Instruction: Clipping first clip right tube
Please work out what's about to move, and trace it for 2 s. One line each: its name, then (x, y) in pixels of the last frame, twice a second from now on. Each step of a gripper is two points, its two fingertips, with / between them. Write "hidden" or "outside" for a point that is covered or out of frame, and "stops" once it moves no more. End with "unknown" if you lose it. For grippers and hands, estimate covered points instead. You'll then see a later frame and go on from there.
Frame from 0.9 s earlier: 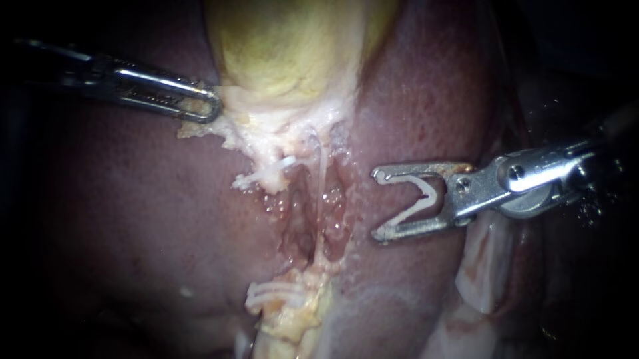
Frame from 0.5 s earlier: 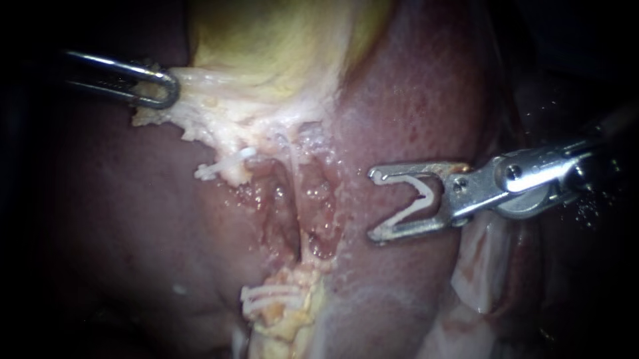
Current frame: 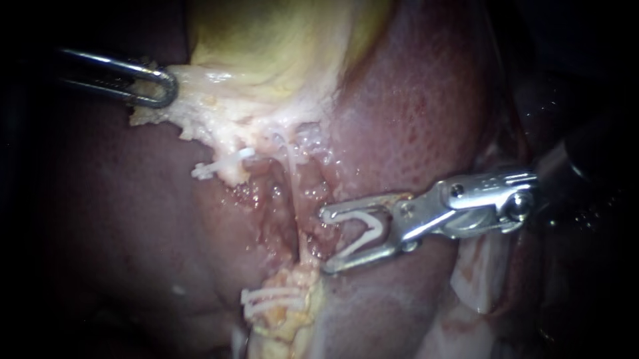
white surgical clip: (358, 234) (329, 235) (304, 236) (310, 268) (302, 257)
right gripper: (321, 212)/(324, 268) (295, 216)/(296, 266) (269, 217)/(271, 265) (271, 252)/(278, 301) (262, 255)/(264, 267)

